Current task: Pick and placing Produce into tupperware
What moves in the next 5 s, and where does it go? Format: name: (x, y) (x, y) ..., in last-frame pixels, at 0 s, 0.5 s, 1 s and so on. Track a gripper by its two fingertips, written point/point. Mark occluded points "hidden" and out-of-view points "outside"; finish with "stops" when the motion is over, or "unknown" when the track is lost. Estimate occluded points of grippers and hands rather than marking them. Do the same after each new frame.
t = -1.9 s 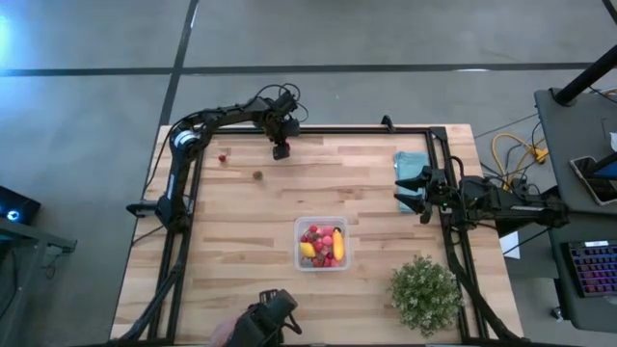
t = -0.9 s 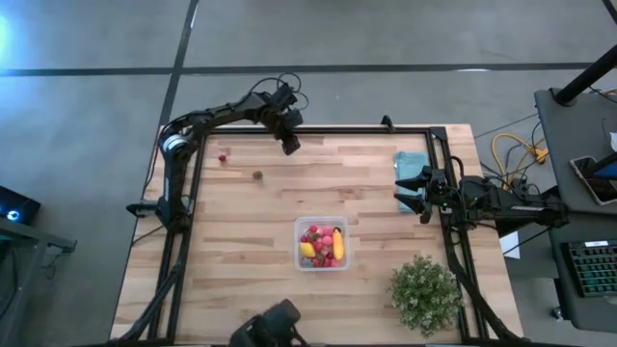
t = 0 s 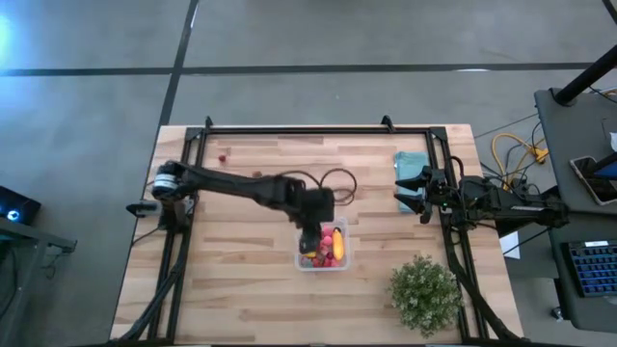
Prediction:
robot's left gripper: (320, 225)/(321, 235) (289, 201)/(297, 215) (252, 165)/(266, 171) (252, 173)/(266, 177) (250, 174)/(263, 177) (254, 170)/(264, 173) (252, 173)/(262, 176) (250, 177)/(259, 180) (256, 173)/(265, 176) (257, 172)/(266, 175) (261, 170)/(269, 174)

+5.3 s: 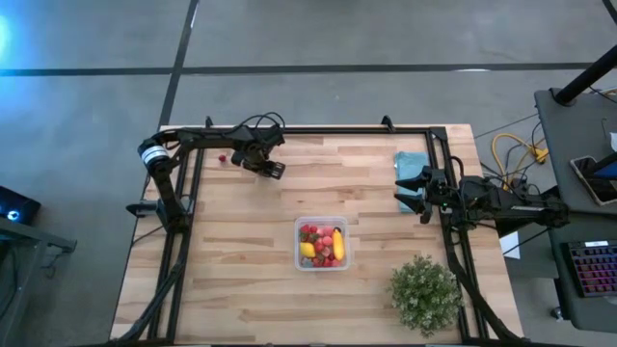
strawberry with green top: hidden hidden (317, 220) (322, 235) (328, 250) stops
robot's left gripper: (261, 171)/(268, 174) (271, 170)/(277, 173) (317, 210)/(319, 217) (320, 237)/(326, 246) (268, 188)/(281, 198) (229, 159)/(243, 164) (220, 158)/(234, 162) (217, 152)/(231, 156) stops

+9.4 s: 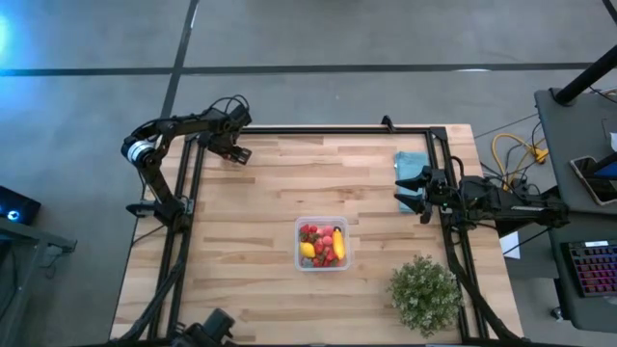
robot's left gripper: (223, 155)/(232, 159) (224, 154)/(229, 157) (236, 160)/(240, 162) (298, 168)/(300, 171) (314, 234)/(316, 238) (321, 224)/(327, 232) (305, 217)/(304, 225) (258, 195)/(253, 207) (243, 196)/(236, 211) (231, 201)/(223, 215) (246, 215)/(241, 227)

